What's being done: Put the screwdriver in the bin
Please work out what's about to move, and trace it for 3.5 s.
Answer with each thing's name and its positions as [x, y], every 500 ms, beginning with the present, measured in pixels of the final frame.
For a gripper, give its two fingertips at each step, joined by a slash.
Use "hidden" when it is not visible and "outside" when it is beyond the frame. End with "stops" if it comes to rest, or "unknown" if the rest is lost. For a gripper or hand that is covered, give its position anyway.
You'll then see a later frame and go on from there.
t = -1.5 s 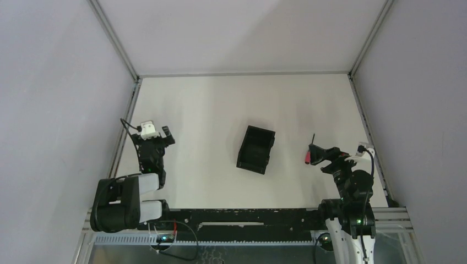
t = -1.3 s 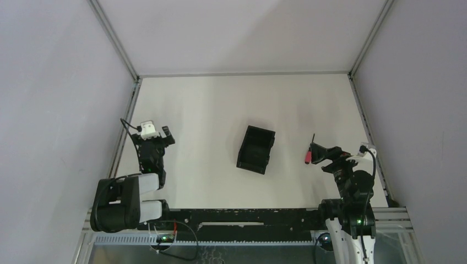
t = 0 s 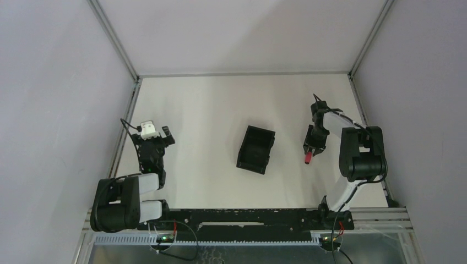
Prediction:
red-handled screwdriver: [309, 151] [316, 145] [301, 145] [255, 148] [256, 153] [257, 155] stops
right gripper: [306, 152]/[313, 155] [312, 145]/[319, 147] [298, 145]/[305, 146] [252, 149]/[260, 148] [252, 153]/[260, 152] [254, 155]/[262, 153] [265, 137]/[280, 137] [289, 153]/[302, 156]

